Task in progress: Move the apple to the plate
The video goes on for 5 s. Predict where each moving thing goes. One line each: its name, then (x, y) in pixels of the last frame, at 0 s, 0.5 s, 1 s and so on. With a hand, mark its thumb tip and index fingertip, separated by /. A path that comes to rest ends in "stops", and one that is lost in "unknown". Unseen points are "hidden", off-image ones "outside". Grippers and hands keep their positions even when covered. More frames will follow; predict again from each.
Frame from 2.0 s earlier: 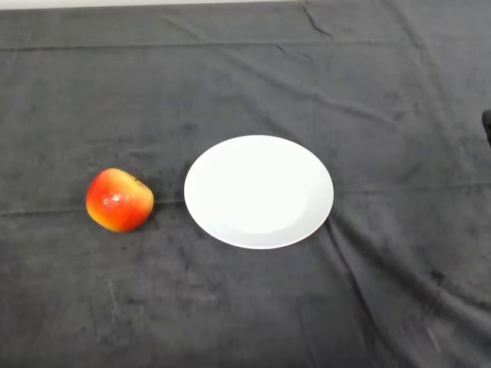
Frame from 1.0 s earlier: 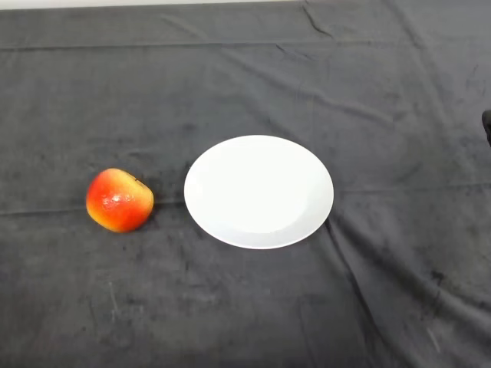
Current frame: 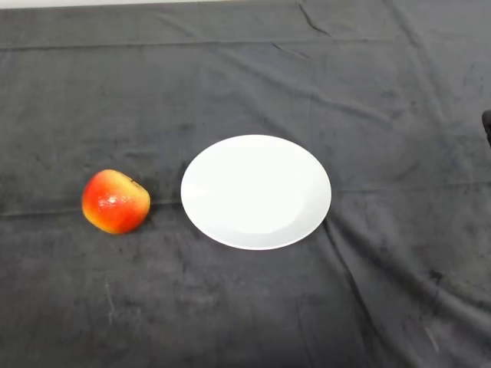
red and yellow apple: (120, 200) (120, 200) (120, 200) (120, 200) (120, 200) (109, 189) (172, 169) (218, 175) (243, 192) (256, 190) (234, 185)
left robot hand: outside outside (91, 176)/(0, 96) (135, 215)/(61, 103) (153, 220)/(127, 136) (146, 206)/(133, 150) (208, 191)/(196, 131) (251, 204)/(251, 140) (273, 226)/(280, 162) (275, 246)/(257, 117) (243, 219)/(197, 78)

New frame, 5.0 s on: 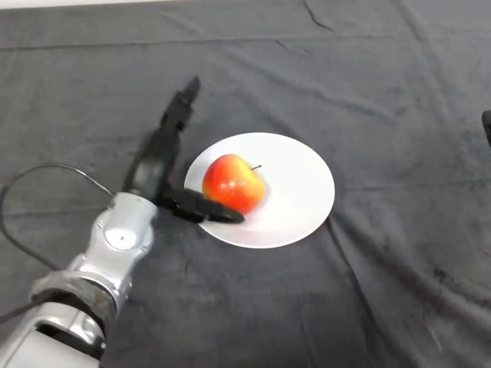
red and yellow apple: (234, 185) (229, 186) (257, 184) (236, 189) (250, 185) (242, 189) (242, 186) (248, 190) (247, 186) (247, 184) (254, 190)
left robot hand: (243, 219)/(197, 78) (152, 147)/(46, 9) (39, 101)/(0, 8) outside outside outside outside outside outside outside outside

